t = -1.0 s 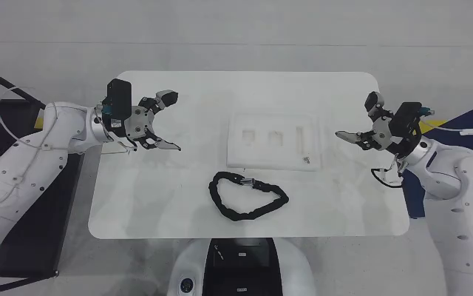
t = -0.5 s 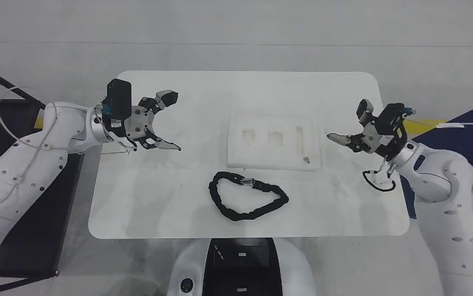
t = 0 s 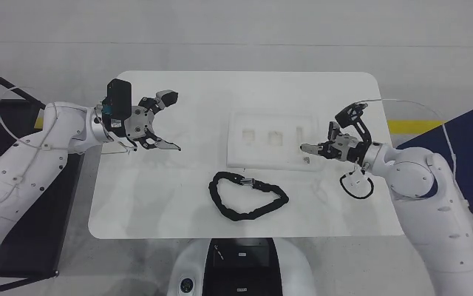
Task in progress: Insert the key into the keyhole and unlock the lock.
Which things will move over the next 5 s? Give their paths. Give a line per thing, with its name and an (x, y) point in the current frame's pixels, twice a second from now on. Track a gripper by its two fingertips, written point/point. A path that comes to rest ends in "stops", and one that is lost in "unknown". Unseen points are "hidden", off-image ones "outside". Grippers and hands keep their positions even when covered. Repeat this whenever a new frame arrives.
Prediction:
small metal key: (307, 160) hidden hidden hidden hidden hidden hidden (310, 156) (315, 161) (327, 157) (327, 156)
left gripper: (177, 94)/(181, 149) (177, 94)/(181, 149) (177, 94)/(181, 149) (177, 94)/(181, 149) (177, 94)/(181, 149) (177, 94)/(181, 149) (177, 94)/(181, 149) (177, 94)/(181, 149) (177, 94)/(181, 149) (177, 94)/(181, 149) (188, 102)/(189, 158)
right gripper: (300, 147)/(331, 127) (292, 161)/(324, 144) (292, 161)/(324, 144) (295, 161)/(320, 148) (297, 162)/(315, 151) (301, 160)/(313, 153) (304, 158)/(311, 154) (310, 157)/(312, 156) (317, 161)/(318, 162) (330, 158)/(331, 160) (331, 157)/(332, 158)

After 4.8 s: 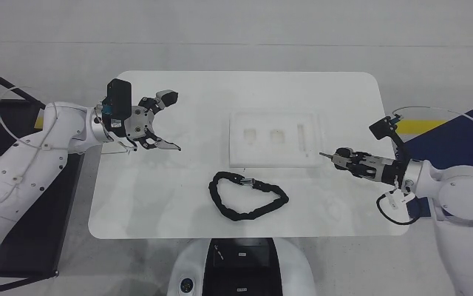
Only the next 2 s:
left gripper: (177, 94)/(181, 149) (203, 114)/(201, 170) (231, 148)/(220, 198) (244, 162)/(229, 209) (247, 166)/(230, 210)

